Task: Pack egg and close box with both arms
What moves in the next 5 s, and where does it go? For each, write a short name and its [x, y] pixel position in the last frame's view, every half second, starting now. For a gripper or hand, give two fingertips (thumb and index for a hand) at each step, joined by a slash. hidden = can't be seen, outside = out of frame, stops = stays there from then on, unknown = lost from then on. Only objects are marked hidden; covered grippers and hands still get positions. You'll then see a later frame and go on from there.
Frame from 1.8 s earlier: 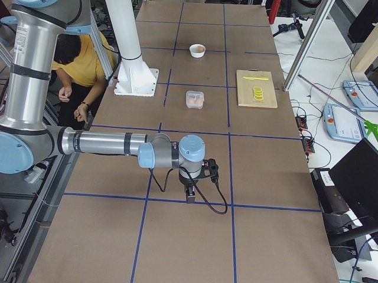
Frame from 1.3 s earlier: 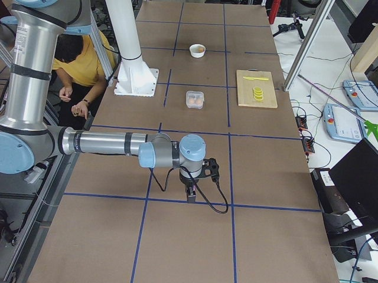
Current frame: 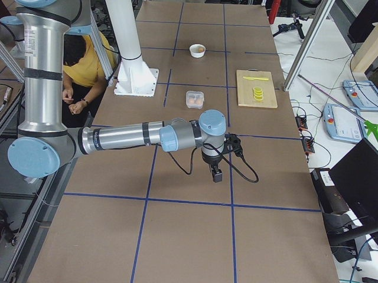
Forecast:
hand on the left: [70, 97]/[73, 100] outside outside outside outside outside outside outside outside [67, 100]/[65, 103] outside
hand on the right: [69, 107]/[72, 113] [68, 107]/[70, 113] [66, 107]/[67, 112] [66, 108]/[67, 113] [66, 110]/[68, 115] [66, 111]/[68, 116] [66, 112]/[68, 116] [66, 113]/[67, 116] [65, 107]/[65, 111] [64, 103]/[63, 106] [64, 104]/[63, 107]
robot's left gripper: outside [238, 2]/[231, 7] [230, 22]/[222, 25] [217, 37]/[209, 40] [205, 43]/[200, 45] [202, 47]/[197, 49] [202, 50]/[197, 52] [202, 51]/[197, 53] [202, 53]/[197, 55] [202, 52]/[198, 53] [204, 46]/[199, 47]

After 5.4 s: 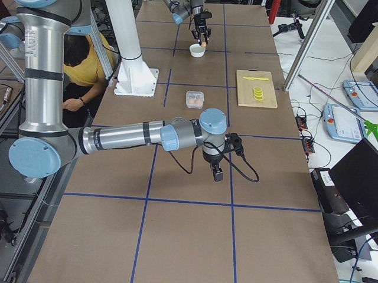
brown egg: [204, 44] [200, 56] [197, 68] [194, 80] [194, 86] [194, 91] [194, 94] stops
hand on the left: outside outside outside outside outside outside outside outside outside [70, 103]/[64, 111] [75, 110]/[70, 117]
hand on the right: [64, 104]/[63, 107] [64, 104]/[62, 108] [63, 103]/[62, 109] [63, 103]/[62, 109] [63, 104]/[62, 110] [63, 105]/[63, 112] [64, 108]/[63, 114] [64, 108]/[63, 115] [65, 108]/[63, 115] [65, 108]/[63, 116] [68, 112]/[67, 120]
robot's left gripper: [206, 46]/[200, 47] [208, 52]/[201, 53] [202, 66]/[195, 66] [197, 81]/[190, 83] [196, 88]/[189, 90] [198, 91]/[192, 94] [198, 91]/[192, 94] [199, 88]/[188, 92] [204, 84]/[192, 87] [213, 66]/[202, 70] [230, 31]/[222, 37]

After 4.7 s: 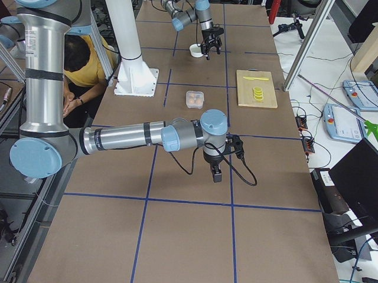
hand on the left: [70, 103]/[64, 111] [77, 112]/[73, 119] [82, 116]/[80, 122] [85, 107]/[82, 115] outside outside outside outside [71, 117]/[68, 122] [70, 123]/[66, 130] [69, 121]/[66, 127]
hand on the right: [66, 108]/[63, 116] [69, 113]/[68, 121] [71, 117]/[71, 123] [71, 114]/[69, 119] outside outside outside outside [70, 114]/[72, 121] outside outside
robot's left gripper: [218, 55]/[208, 61] [231, 24]/[224, 31] [228, 9]/[225, 16] outside outside stops
robot's right gripper: [212, 161]/[216, 180] [212, 160]/[215, 179] [211, 159]/[214, 177] [211, 154]/[215, 172] [208, 140]/[211, 156] [201, 130]/[202, 135] [194, 115]/[194, 115] [195, 95]/[195, 95] [197, 103]/[197, 103] [201, 127]/[201, 127] [200, 154]/[200, 159]

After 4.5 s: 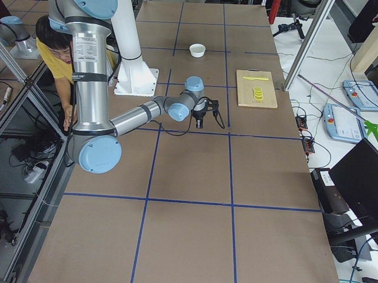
robot's right gripper: [201, 128]/[201, 128] [199, 155]/[200, 159] [194, 169]/[196, 186] [188, 176]/[188, 196] [181, 180]/[179, 201] [179, 182]/[176, 203] stops

